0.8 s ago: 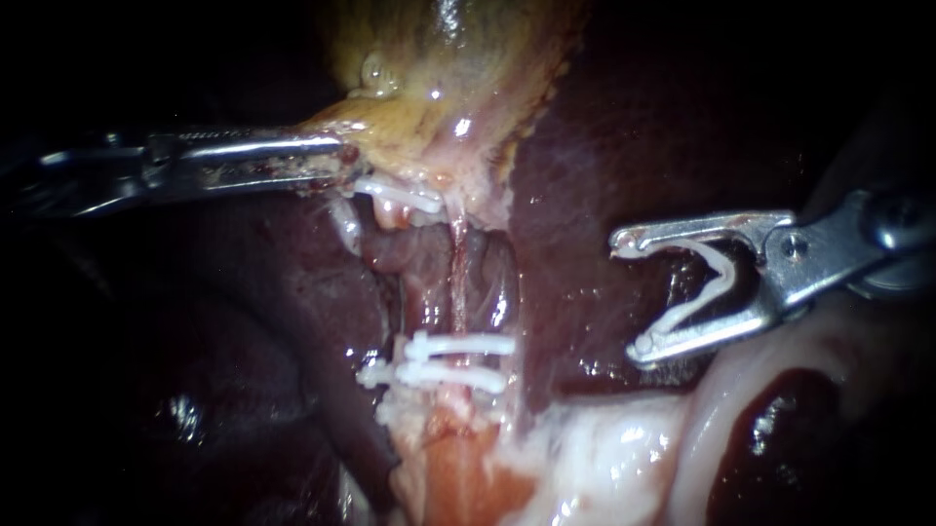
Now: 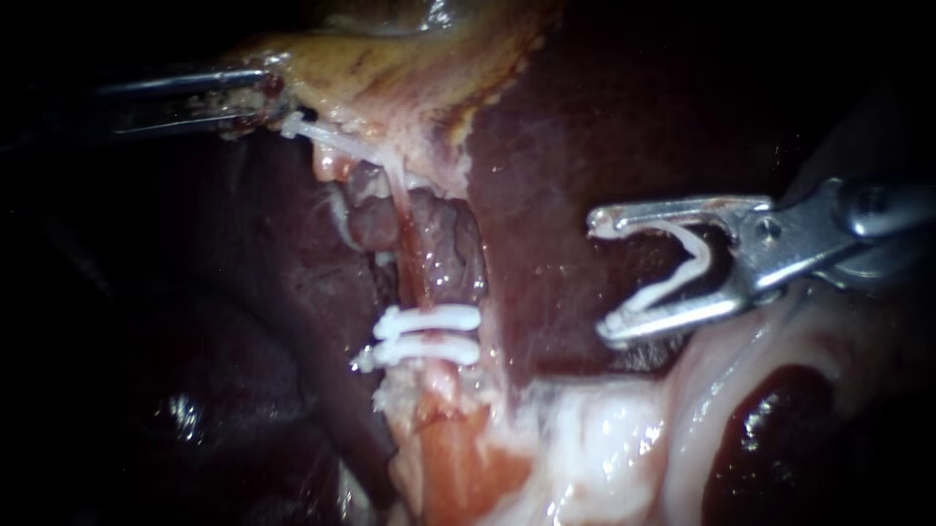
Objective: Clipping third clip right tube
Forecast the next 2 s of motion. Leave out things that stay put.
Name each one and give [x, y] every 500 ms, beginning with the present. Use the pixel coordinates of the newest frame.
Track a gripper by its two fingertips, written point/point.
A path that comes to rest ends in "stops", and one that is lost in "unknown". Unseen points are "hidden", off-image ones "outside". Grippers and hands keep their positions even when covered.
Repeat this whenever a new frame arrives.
white surgical clip: [665, 272] [531, 247] [418, 229] [397, 232] [405, 225]
left gripper: [278, 79]/[284, 111] [284, 85]/[291, 119] [290, 91]/[297, 126] stops
right gripper: [591, 222]/[601, 332] [467, 204]/[466, 300] [362, 193]/[350, 276] [338, 204]/[321, 280] [338, 209]/[331, 264]

